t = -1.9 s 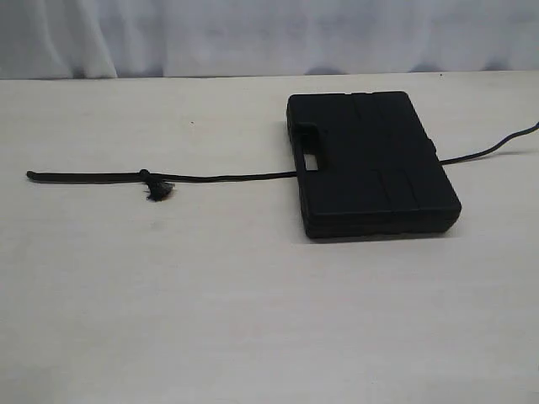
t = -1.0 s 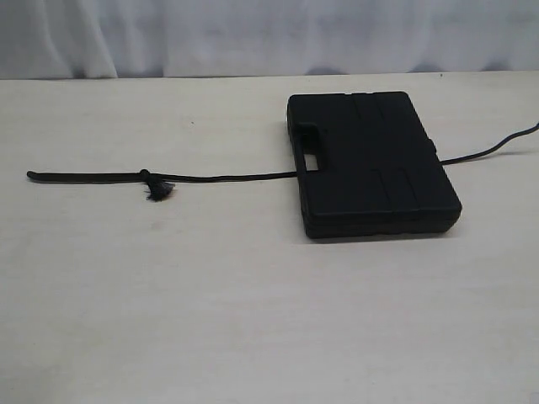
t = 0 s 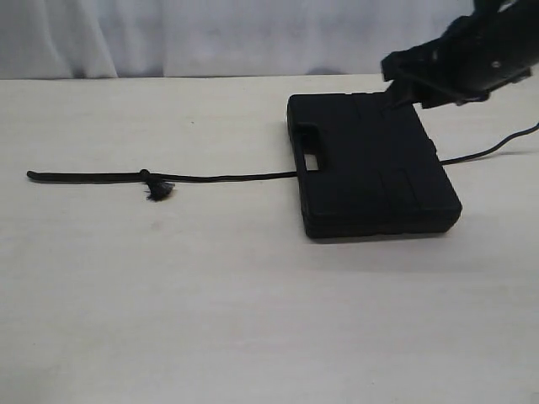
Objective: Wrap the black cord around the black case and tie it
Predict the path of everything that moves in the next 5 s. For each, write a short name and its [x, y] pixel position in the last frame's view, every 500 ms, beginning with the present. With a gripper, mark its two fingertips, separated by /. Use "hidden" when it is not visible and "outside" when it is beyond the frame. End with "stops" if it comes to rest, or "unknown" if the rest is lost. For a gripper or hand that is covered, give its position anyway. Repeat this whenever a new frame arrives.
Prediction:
black plastic case: [372, 164] [372, 164] [372, 164] [372, 162] [374, 161] [354, 157] [310, 152] [236, 222] [236, 222] [236, 222] [260, 200]
black knotted cord: [265, 176] [265, 176] [265, 176] [265, 177] [262, 179] [246, 183] [229, 189] [227, 187] [227, 187] [226, 187] [229, 182]
robot's right gripper: [389, 101]/[425, 102] [279, 144]/[313, 138] [282, 159]/[313, 152] [292, 171]/[304, 168] [297, 173]/[309, 171] [305, 138]/[320, 134] [315, 79]/[322, 79] [302, 110]/[307, 109] [146, 242]/[179, 217] [144, 245]/[171, 222] [160, 227]/[175, 219]

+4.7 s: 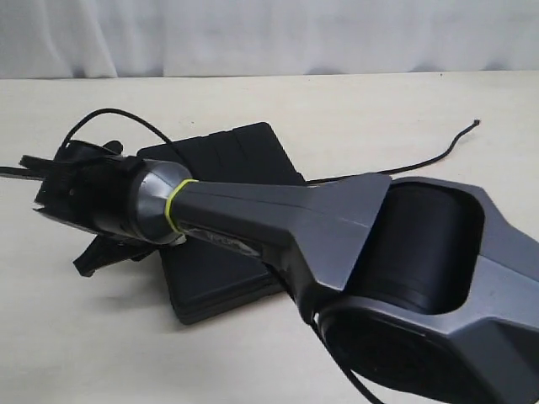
black plastic case: [236, 221] [276, 186] [317, 150] [353, 129] [386, 111] [404, 108] stops
black knotted cord: [225, 187] [232, 178] [240, 170] [263, 162] [283, 156] [287, 156] stops
robot's left gripper: outside outside outside outside outside outside outside outside outside [450, 66]/[450, 66] [451, 71]/[451, 71]
robot's right gripper: [153, 236]/[171, 223] [186, 162]/[201, 156] [260, 100]/[276, 99] [321, 65]/[335, 69] [366, 50]/[374, 59] [399, 47]/[404, 58] [401, 47]/[406, 57] stops

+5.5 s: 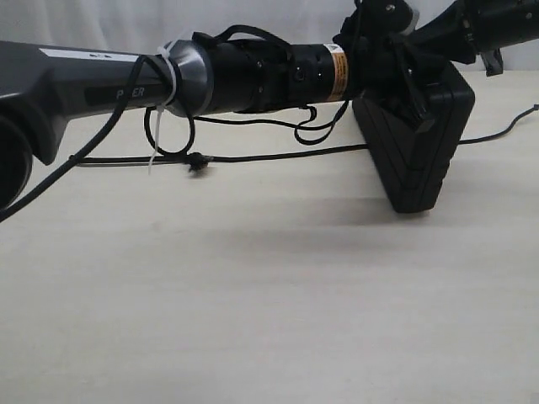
black plastic case: [410, 108] [428, 109] [426, 109] [425, 108] [424, 108] [424, 108] [424, 109] [425, 109] [424, 110] [419, 112] [416, 112]
black knotted cord: [288, 156] [288, 156] [289, 156] [290, 156] [291, 156] [291, 156] [291, 156] [291, 155] [290, 156] [288, 164] [288, 167]
robot's left gripper: [444, 77]/[444, 77] [428, 117]/[428, 117] [426, 132]/[426, 132] [421, 148]/[421, 148] [381, 102]/[381, 102] [212, 47]/[213, 47] [48, 52]/[75, 68] [152, 129]/[164, 147] [177, 132]/[186, 161] [200, 139]/[200, 139] [218, 139]/[229, 152]
robot's right gripper: [406, 49]/[412, 59] [424, 42]/[439, 54] [418, 42]/[437, 45] [413, 47]/[430, 46] [418, 48]/[436, 48] [418, 49]/[436, 49] [419, 50]/[436, 50] [418, 50]/[435, 50] [419, 53]/[436, 53] [403, 54]/[420, 55] [401, 56]/[418, 57]

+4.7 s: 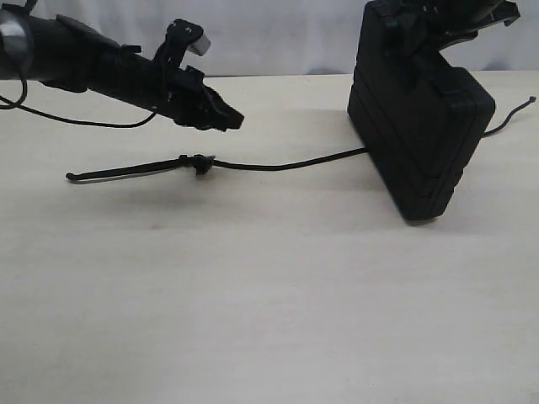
black knotted cord: [288, 166] [288, 168] [288, 170] [303, 192] [314, 211] [312, 211] [317, 196] [321, 188] [321, 196] [320, 202] [320, 197]
robot's left gripper: [242, 122]/[242, 122] [177, 129]/[192, 146] [166, 152]/[178, 168] [182, 189]/[183, 189] [225, 196]/[243, 200] [229, 195]/[237, 217] [238, 192]/[242, 197] [271, 156]/[279, 153] [204, 166]/[226, 181] [242, 166]/[219, 190] [246, 195]/[225, 208]

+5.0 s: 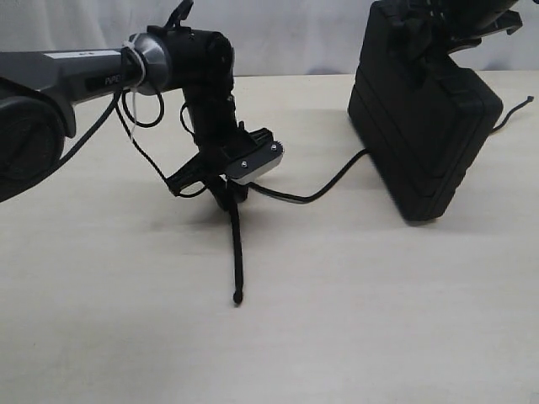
black knotted cord: [320, 196] [348, 176] [357, 154] [362, 130] [366, 106] [368, 106] [374, 104] [376, 104] [372, 107] stops
robot's left gripper: [244, 196]/[225, 207] [268, 200]/[265, 207] [280, 90]/[284, 97] [299, 73]/[303, 82] [291, 47]/[295, 57] [286, 34]/[288, 44] [322, 35]/[323, 46] [311, 56]/[307, 66] [326, 55]/[321, 65] [297, 58]/[294, 68] [294, 78]/[290, 88]

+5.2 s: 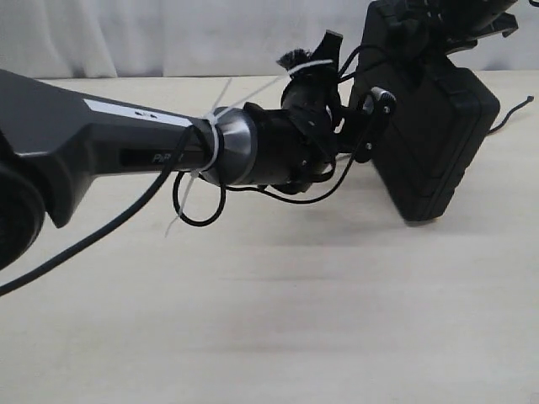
black knotted cord: [371, 107] [373, 106] [375, 104] [378, 105] [378, 105] [378, 105] [378, 105] [378, 105] [386, 110] [396, 115] [385, 107]
robot's left gripper: [315, 78]/[311, 88] [337, 82]/[332, 92] [327, 75]/[322, 85] [335, 81]/[329, 91] [336, 84]/[331, 94] [336, 85]/[331, 95] [336, 86]/[331, 95] [335, 86]/[330, 96] [345, 90]/[340, 99] [375, 105]/[368, 114] [337, 86]/[333, 96]
robot's right gripper: [403, 62]/[418, 64] [402, 62]/[417, 64] [406, 64]/[421, 66] [410, 64]/[426, 65] [408, 63]/[430, 64] [410, 60]/[433, 60] [411, 54]/[434, 55] stops

